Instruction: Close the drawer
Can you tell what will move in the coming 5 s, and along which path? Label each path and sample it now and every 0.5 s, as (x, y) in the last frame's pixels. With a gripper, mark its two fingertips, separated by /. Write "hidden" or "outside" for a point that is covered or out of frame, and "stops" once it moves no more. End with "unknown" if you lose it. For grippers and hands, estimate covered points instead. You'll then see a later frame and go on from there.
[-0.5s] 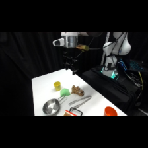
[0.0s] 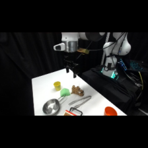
black two-finger robot gripper: (68, 73)/(74, 78) (69, 81)/(77, 86) (71, 89)/(79, 95) (72, 96)/(80, 102) (72, 102)/(80, 109) (69, 105)/(77, 112) (67, 108)/(75, 115) (66, 111)/(75, 118) (66, 114)/(75, 121) (65, 115)/(74, 123) (65, 116)/(74, 123)

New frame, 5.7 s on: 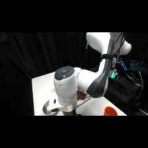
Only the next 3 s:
black two-finger robot gripper: outside outside outside outside (62, 103)/(72, 111) (67, 85)/(77, 92) (69, 76)/(78, 82)

